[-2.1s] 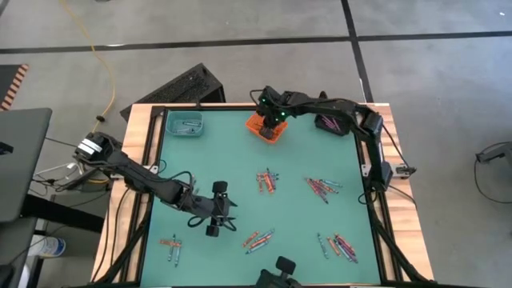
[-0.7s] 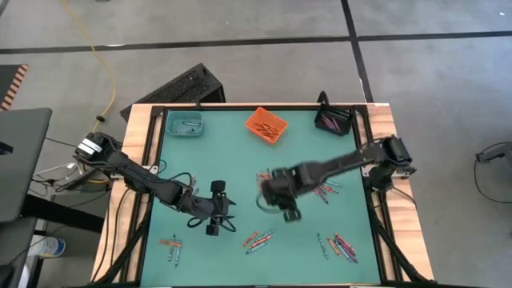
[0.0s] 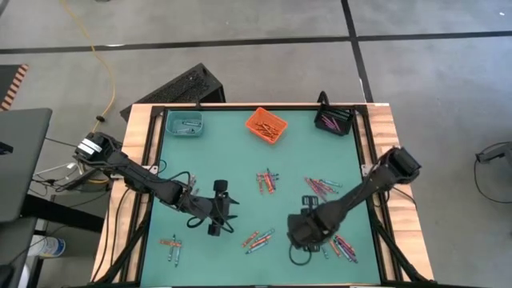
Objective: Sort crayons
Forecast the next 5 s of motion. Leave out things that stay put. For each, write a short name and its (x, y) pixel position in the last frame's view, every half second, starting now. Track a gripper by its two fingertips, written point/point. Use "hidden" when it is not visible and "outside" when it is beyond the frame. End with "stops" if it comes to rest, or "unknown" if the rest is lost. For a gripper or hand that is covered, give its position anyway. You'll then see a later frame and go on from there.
robot's left gripper: (240, 204)/(238, 216) (247, 197)/(245, 208) stops
robot's right gripper: (305, 228)/(305, 219) (319, 242)/(322, 233) (321, 241)/(325, 233) (318, 242)/(322, 235) (318, 240)/(319, 237) (313, 241)/(314, 238) (311, 240)/(313, 237) (325, 246)/(328, 236) (324, 250)/(327, 242) (324, 253)/(327, 245) (324, 252)/(325, 249)

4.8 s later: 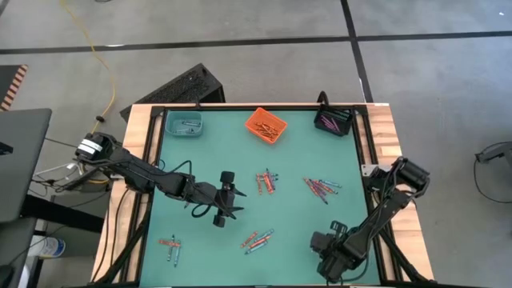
teal crayon: hidden hidden hidden hidden hidden (263, 142) (258, 154) (257, 161) stops
robot's left gripper: (246, 196)/(244, 208) (246, 196)/(244, 207) (246, 196)/(244, 207) (245, 197)/(243, 208) (242, 195)/(241, 206) (249, 165)/(252, 176) (247, 152)/(250, 165) (248, 153)/(250, 167) (251, 157)/(252, 166) (252, 162)/(253, 166) (252, 166)/(253, 166)
robot's right gripper: (324, 253)/(326, 247) (323, 251)/(323, 251) (317, 251)/(317, 251) (299, 198)/(299, 198) (295, 149)/(295, 149) (265, 143)/(265, 143) (257, 155)/(257, 155) (254, 160)/(254, 160) stops

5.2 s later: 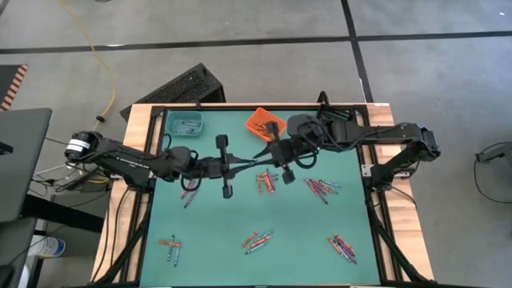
teal crayon: (255, 163) (242, 154) hidden hidden hidden hidden hidden hidden (185, 126) stops
robot's left gripper: (254, 167)/(254, 167) (242, 151)/(242, 151) (207, 125)/(207, 126) (190, 120)/(190, 120) (188, 124)/(188, 126) (186, 119)/(187, 124) (200, 123)/(202, 128) (225, 159)/(226, 165) (243, 192)/(242, 198) (251, 208)/(250, 214) (253, 213)/(252, 219)
robot's right gripper: (255, 159)/(254, 154) (280, 154)/(280, 145) (294, 181)/(293, 173) (297, 212)/(295, 204) (301, 225)/(299, 216) (313, 237)/(311, 228) (327, 245)/(328, 236) (351, 250)/(355, 242) (352, 246)/(356, 238) (348, 243)/(352, 235) (346, 242)/(350, 235)

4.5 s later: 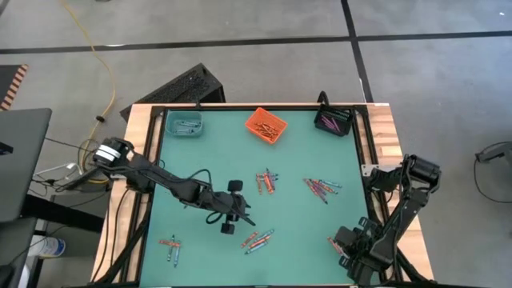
robot's left gripper: (251, 208)/(250, 214) (253, 213)/(252, 219) (252, 217)/(250, 223) (253, 216)/(252, 223) (254, 217)/(253, 223) (253, 217)/(252, 223) (243, 230)/(242, 237) (236, 238)/(235, 244) (234, 237)/(233, 243) (232, 237)/(232, 243) (207, 203)/(209, 208)
robot's right gripper: (348, 243)/(352, 235) (346, 242)/(350, 235) (345, 242)/(347, 237) (347, 238)/(347, 238) (351, 233)/(351, 233) (329, 217)/(329, 217) (285, 159)/(285, 159) (270, 129)/(270, 129) (262, 128)/(263, 128) (264, 128)/(266, 126) (267, 137)/(269, 130)

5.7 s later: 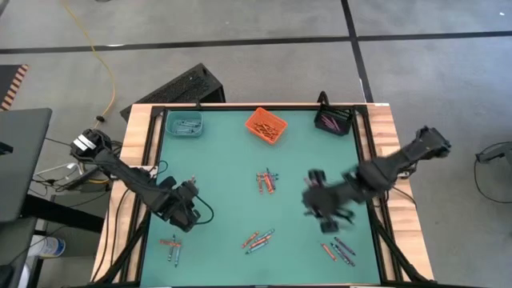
purple crayon: hidden hidden hidden hidden hidden hidden (258, 230) (265, 238) stops
robot's left gripper: (188, 196)/(191, 201) (191, 194)/(194, 198) (193, 197)/(196, 201) (196, 201)/(197, 201) (205, 204)/(205, 204) (233, 209)/(233, 209) (256, 226)/(256, 226) (262, 240)/(262, 240) stops
robot's right gripper: (305, 213)/(303, 203) (327, 245)/(323, 233) (326, 245)/(323, 233) (326, 245)/(323, 234) (326, 245)/(323, 234) (314, 238)/(313, 227) (289, 249)/(287, 237) (271, 246)/(270, 235) (269, 252)/(267, 241) (265, 251)/(262, 239) (262, 246)/(261, 241)

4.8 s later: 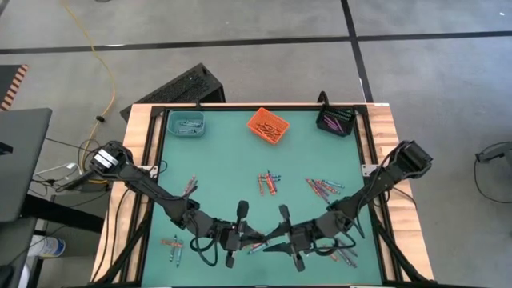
purple crayon: (266, 241) (266, 239) (265, 218) hidden hidden hidden hidden hidden (334, 122) stops
robot's left gripper: (266, 239)/(266, 239) (266, 238)/(266, 238) (252, 218)/(252, 230) (246, 227)/(246, 239) (245, 225)/(246, 237) (244, 228)/(245, 240) (217, 235)/(218, 247) (176, 244)/(177, 256) (165, 238)/(166, 250) (165, 236)/(165, 246) (168, 234)/(168, 241)
robot's right gripper: (264, 250)/(261, 242) (260, 241)/(260, 240) (276, 180)/(276, 180) (310, 124)/(310, 124) (331, 115)/(331, 114) (328, 118)/(332, 114) (324, 127)/(327, 122) (313, 158)/(315, 151) (306, 171)/(307, 164) stops

